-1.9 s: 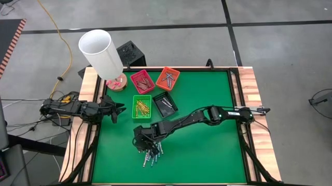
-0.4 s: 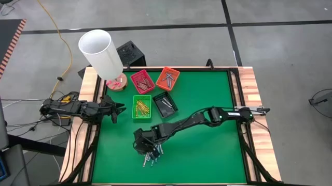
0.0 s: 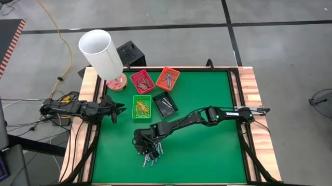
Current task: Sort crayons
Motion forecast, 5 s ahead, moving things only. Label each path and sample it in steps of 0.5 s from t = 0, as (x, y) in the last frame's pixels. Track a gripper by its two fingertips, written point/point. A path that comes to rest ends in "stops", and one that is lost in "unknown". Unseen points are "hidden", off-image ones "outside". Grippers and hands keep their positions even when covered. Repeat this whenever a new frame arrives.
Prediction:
silver crayon: (144, 148) (144, 147) (144, 133) hidden hidden hidden hidden hidden hidden hidden hidden
robot's right gripper: (141, 153)/(139, 150) (140, 150)/(140, 150) (134, 125)/(134, 125) (158, 101)/(158, 101) (158, 95)/(158, 95) (159, 96)/(159, 96) (161, 95)/(161, 95) (159, 96)/(159, 96) (161, 100)/(161, 100) stops

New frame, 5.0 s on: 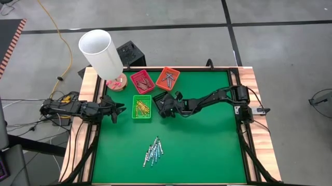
robot's right gripper: (163, 101)/(164, 100) (158, 104)/(159, 103) (159, 134)/(159, 132) (152, 138)/(152, 136) (153, 139)/(152, 136) (157, 141)/(156, 138) (158, 138)/(158, 134) (159, 140)/(160, 137) (161, 143)/(162, 140) (166, 138)/(167, 135) (161, 146)/(162, 143)

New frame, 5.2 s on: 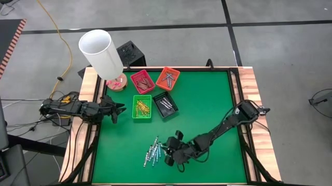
robot's left gripper: (125, 105)/(126, 108) (125, 105)/(126, 108) (127, 106)/(128, 109) (127, 111)/(125, 115) (127, 111)/(127, 114) (127, 111)/(127, 114) (128, 111)/(127, 114) (128, 110)/(128, 113) (128, 110)/(128, 113) (126, 109)/(125, 112) (121, 103)/(120, 107)
robot's right gripper: (161, 148)/(163, 144) (164, 144)/(165, 141) (160, 140)/(162, 137) (151, 144)/(151, 140) (159, 145)/(160, 142) (162, 148)/(163, 146) (161, 149)/(164, 143) (163, 150)/(165, 146) (164, 147)/(164, 147) (163, 139)/(163, 139) (163, 116)/(163, 116)

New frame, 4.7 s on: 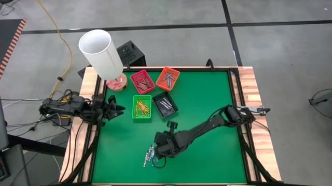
silver crayon: hidden hidden (175, 92) (167, 100) (166, 103) (166, 104) (168, 110) stops
robot's left gripper: (125, 108)/(123, 111) (120, 103)/(120, 106) (120, 107)/(119, 110) (122, 107)/(122, 112) (126, 110)/(126, 114) stops
robot's right gripper: (162, 133)/(162, 133) (169, 100)/(169, 100) (174, 90)/(174, 90) (165, 98)/(165, 98) (164, 100)/(164, 100) (166, 101)/(166, 101) (165, 103)/(167, 101) (156, 125)/(156, 123) (153, 141)/(152, 138) (155, 139)/(154, 137) (156, 141)/(152, 137)

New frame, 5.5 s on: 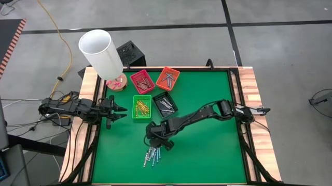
silver crayon: (155, 143) (153, 143) (152, 142) (151, 139) (152, 135) hidden hidden hidden hidden hidden hidden
robot's right gripper: (156, 141)/(153, 138) (156, 138)/(155, 136) (156, 136)/(155, 136) (155, 135)/(155, 135) (154, 131)/(154, 131) (156, 122)/(156, 122) (165, 102)/(165, 102) (169, 104)/(169, 104) stops

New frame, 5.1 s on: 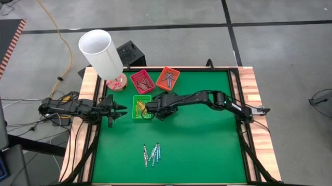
robot's right gripper: (169, 106)/(169, 106) (169, 106)/(170, 104) (166, 108)/(167, 105) (145, 139)/(144, 135) (135, 145)/(134, 142) (134, 147)/(134, 143) (130, 154)/(129, 150) (129, 159)/(128, 156) (140, 154)/(139, 151) (153, 144)/(152, 141) (150, 143)/(149, 140)

